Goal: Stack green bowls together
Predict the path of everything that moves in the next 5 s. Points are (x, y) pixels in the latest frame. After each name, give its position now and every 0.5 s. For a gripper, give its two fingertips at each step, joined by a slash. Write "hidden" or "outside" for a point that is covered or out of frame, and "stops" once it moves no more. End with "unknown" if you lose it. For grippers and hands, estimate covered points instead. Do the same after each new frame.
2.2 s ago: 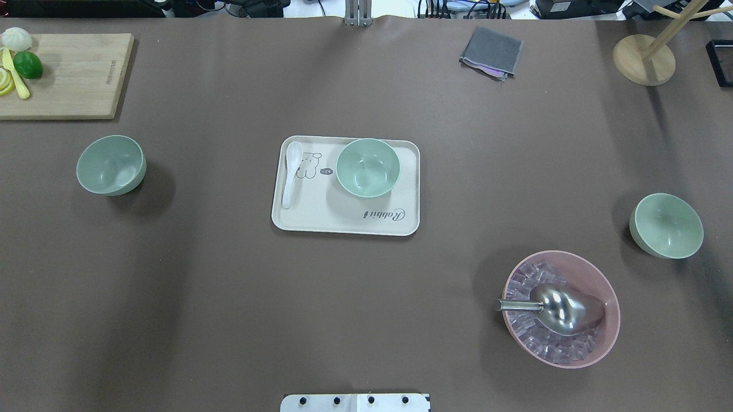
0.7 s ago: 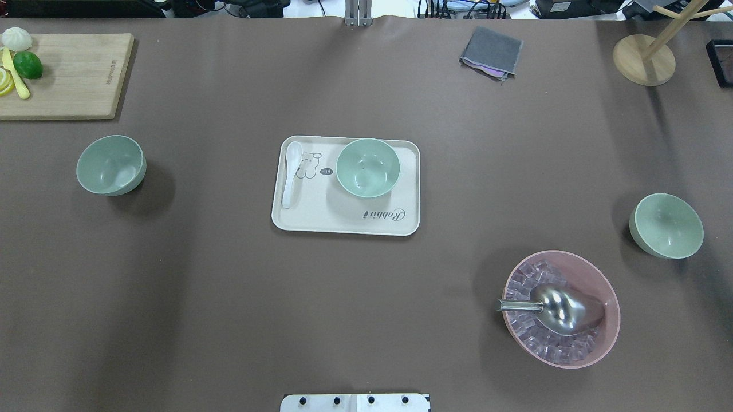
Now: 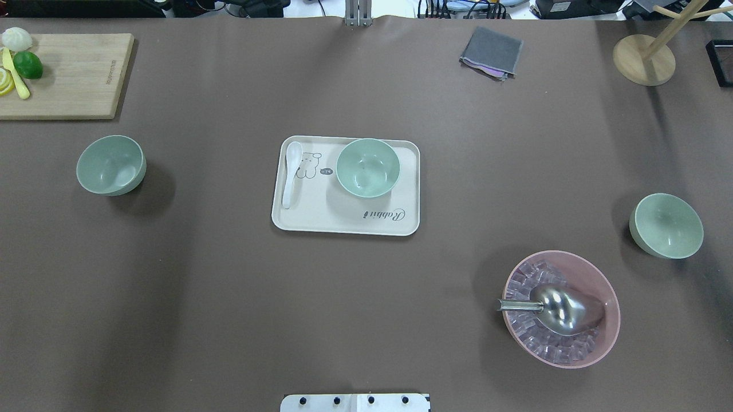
green bowl: (667, 225) (667, 225) (667, 225) (667, 225) (667, 225) (667, 225) (667, 225) (668, 224) (669, 222) (660, 213) (579, 160)
robot's right gripper: outside outside outside outside outside outside (692, 201)/(731, 197) (681, 213)/(718, 209) (682, 217)/(706, 214) (686, 213)/(689, 212) (620, 165)/(622, 165)

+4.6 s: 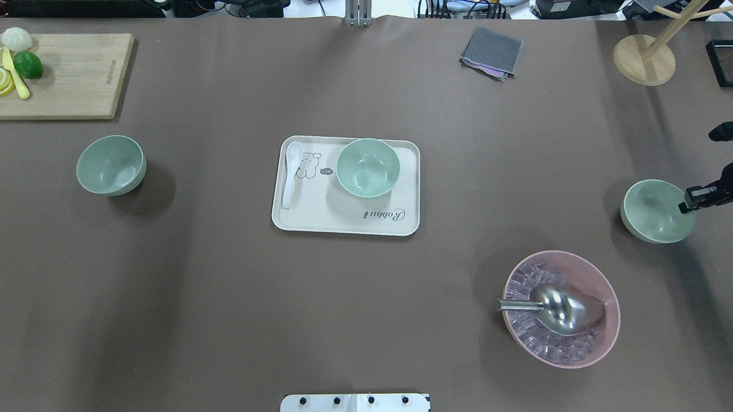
green bowl: (657, 211) (558, 146) (429, 129) (398, 140) (367, 152) (367, 159) stops
green bowl: (111, 165) (111, 165) (111, 165) (111, 165) (111, 165) (111, 165) (111, 165) (112, 165) (125, 163) (184, 154) (300, 164)
robot's left gripper: outside outside outside outside outside outside (18, 171)/(63, 169) (68, 181)/(105, 180) (92, 181)/(105, 181) (142, 163)/(144, 163) (268, 173)/(271, 172)
robot's right gripper: (680, 207)/(682, 207) (591, 152)/(593, 152) (458, 141)/(460, 142) (408, 158)/(410, 159) (397, 158)/(401, 159) (394, 137)/(425, 151) (496, 102)/(533, 122) (542, 101)/(578, 119) (543, 103)/(580, 121) (543, 106)/(580, 123) (604, 118)/(641, 130)

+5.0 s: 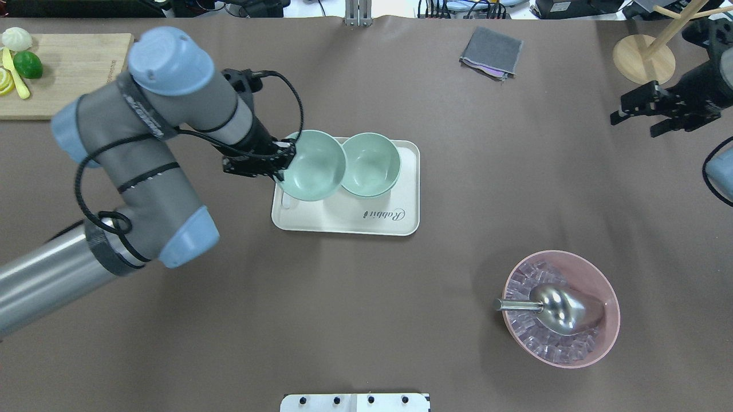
green bowl: (310, 165) (338, 164) (366, 163) stops
robot's left gripper: (277, 176)/(279, 175) (337, 190)/(340, 189) (345, 179)/(348, 179) (341, 162)/(343, 161) (337, 158)/(345, 156) (303, 145)/(342, 135) (177, 144)/(219, 137) outside/(27, 159) outside outside outside
robot's right gripper: (612, 120)/(649, 132) (679, 142)/(716, 148) (685, 145)/(722, 151) (686, 145)/(723, 151) (686, 145)/(724, 150) (689, 142)/(727, 148) (695, 140)/(732, 145) (712, 139)/outside (717, 146)/outside (724, 148)/outside outside

